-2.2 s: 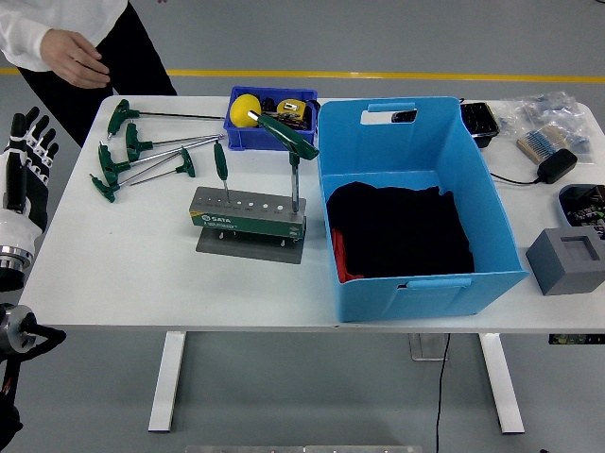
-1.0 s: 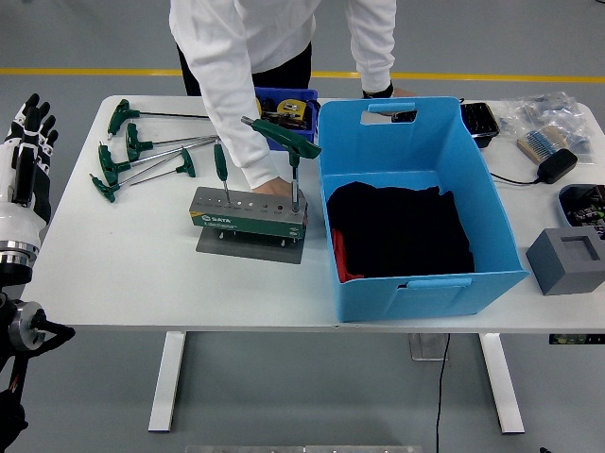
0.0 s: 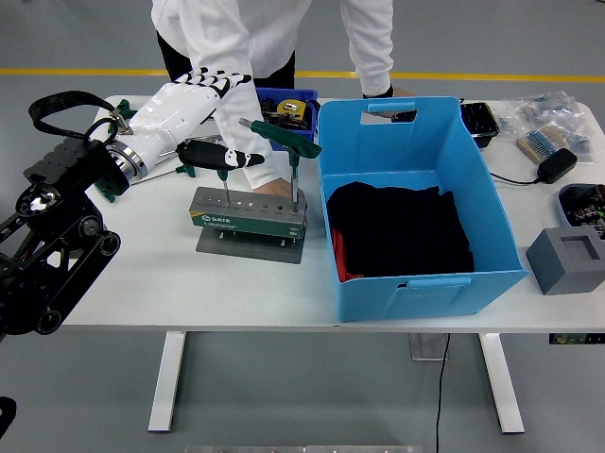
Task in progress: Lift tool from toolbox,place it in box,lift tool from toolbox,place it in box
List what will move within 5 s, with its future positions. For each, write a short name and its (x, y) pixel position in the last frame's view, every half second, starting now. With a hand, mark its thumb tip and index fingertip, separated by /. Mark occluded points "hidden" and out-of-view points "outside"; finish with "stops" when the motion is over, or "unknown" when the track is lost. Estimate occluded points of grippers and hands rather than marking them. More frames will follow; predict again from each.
large green T-handle hex key: (288, 158) (288, 158) (288, 158) (288, 158) (288, 158) (289, 158) (289, 158) (290, 158) (292, 153) (297, 141) (306, 122)
white and black robot hand: (263, 160)/(251, 78) (312, 176)/(302, 96) (320, 180)/(316, 118) (316, 173)/(303, 131) (313, 173)/(291, 138) (316, 174)/(292, 140) (318, 175)/(293, 140) (320, 174)/(294, 140) (323, 168)/(297, 134) (331, 149)/(303, 115) (343, 121)/(312, 87)

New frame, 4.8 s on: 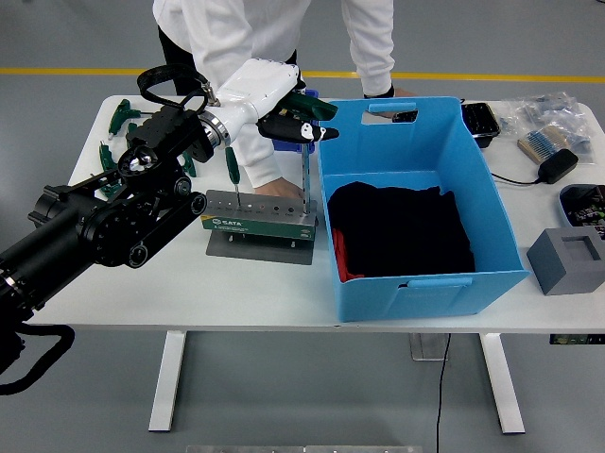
large green T-handle hex key: (302, 132) (313, 107) (330, 80) (352, 73) (405, 148) (410, 151) (389, 151) (353, 157) (344, 174) (310, 233) (308, 236)
small green T-handle hex key: (234, 179) (231, 178) (226, 176) (226, 176) (226, 176) hidden hidden hidden hidden hidden (216, 176)
grey and green tool rack: (259, 226) (255, 226) (252, 225) (252, 225) (252, 225) (252, 225) (252, 225) (252, 225) (252, 225) (246, 226) (244, 226)
light blue plastic box: (415, 210) (416, 210) (419, 210) (419, 210) (419, 210) (419, 210) (408, 209) (404, 208) (396, 206) (389, 206) (389, 206)
white and black robot hand: (338, 133)/(308, 100) (349, 103)/(317, 68) (363, 69)/(329, 36) (385, 59)/(352, 28) (438, 136)/(407, 106) (441, 141)/(410, 110) (417, 142)/(388, 114) (373, 153)/(353, 125) (386, 160)/(370, 146) (416, 184)/(405, 163) (433, 193)/(424, 169)
human hand on the left: (304, 193)/(316, 222) (299, 195)/(312, 219) (272, 192)/(259, 197) (262, 193)/(252, 209) outside outside outside (261, 193)/(249, 210) (261, 193)/(249, 210) outside outside
human hand on the right: (372, 113)/(396, 117) (372, 113)/(396, 117) (372, 113)/(396, 117) (372, 113)/(396, 117) outside (376, 102)/(402, 107) (373, 106)/(397, 113) (367, 120)/(386, 121) (364, 110)/(389, 119) (357, 134)/(379, 149) (349, 206)/(368, 237)

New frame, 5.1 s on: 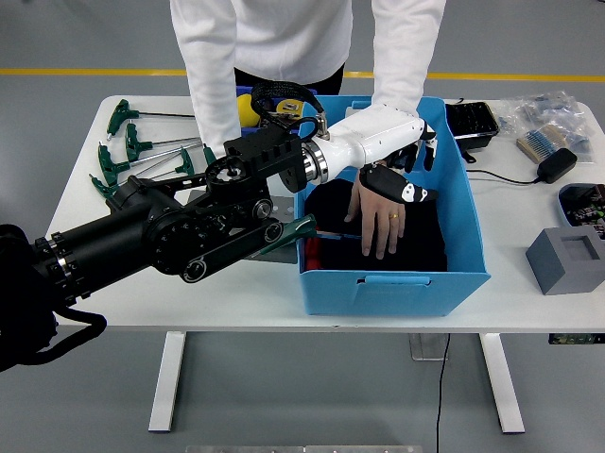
large green T-handle hex key: (308, 237) (341, 223) (391, 245) (390, 239) (387, 240) (382, 243) stops
small green T-handle hex key: (216, 176) (216, 176) (207, 176) (202, 174) (202, 174) (202, 175) (202, 176) (202, 176) (202, 176) (202, 170) (206, 150)
grey and green tool rack: (244, 226) (241, 226) (236, 226) (233, 224) stops
white and black robot hand: (437, 195)/(427, 170) (434, 202)/(419, 183) (323, 113)/(313, 112) (206, 143)/(215, 167) (159, 168)/(183, 182) (164, 177)/(189, 193) (168, 167)/(192, 184) (172, 162)/(195, 180) (177, 158)/(198, 177) (182, 144)/(199, 168) (184, 115)/(206, 140)
human hand on the left: outside outside (254, 194)/(240, 206) (249, 192)/(236, 204) (251, 192)/(236, 205) (250, 193)/(236, 206) (250, 193)/(235, 206) (250, 193)/(235, 206) (250, 193)/(235, 206) (248, 191)/(235, 203) (241, 189)/(229, 198)
human hand on the right: (347, 221)/(366, 255) (359, 185)/(372, 200) (365, 170)/(389, 193) (323, 101)/(338, 129) (320, 96)/(329, 121) (315, 99)/(324, 125) stops

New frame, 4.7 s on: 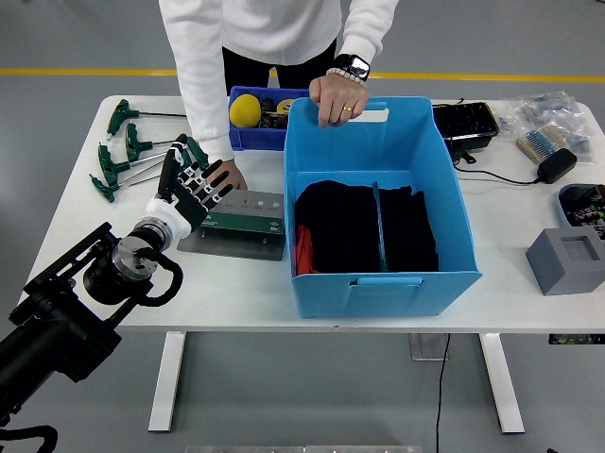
large green T-handle hex key: (382, 243) (382, 243) (377, 242) (368, 241) stops
small green T-handle hex key: (202, 167) (208, 139) (253, 117) (360, 153) (358, 192) (360, 220) (382, 240) stops
grey and green tool rack: (230, 223) (229, 222) (225, 223) (217, 226) stops
light blue plastic box: (379, 208) (379, 208) (373, 207) (362, 206) stops
white and black robot hand: (183, 135)/(199, 162) (185, 101)/(212, 125) (234, 69)/(259, 94) (372, 100)/(381, 134) (395, 153)/(382, 173) (393, 182)/(372, 181) (392, 171)/(373, 154) (277, 131)/(274, 125) (155, 130)/(169, 135) (112, 139)/(132, 143) (112, 134)/(131, 140)
human hand on the left: (247, 190)/(234, 202) (238, 188)/(226, 195) (226, 180)/(214, 191) (209, 163)/(191, 184) (176, 92)/(152, 104) (160, 42)/(139, 47) (146, 21)/(131, 24) outside outside outside outside
human hand on the right: (314, 99)/(322, 126) (314, 100)/(323, 127) (312, 99)/(322, 125) (303, 97)/(313, 124) (309, 82)/(316, 104) (316, 63)/(323, 75) (307, 52)/(315, 60) (176, 49)/(185, 57) outside outside outside

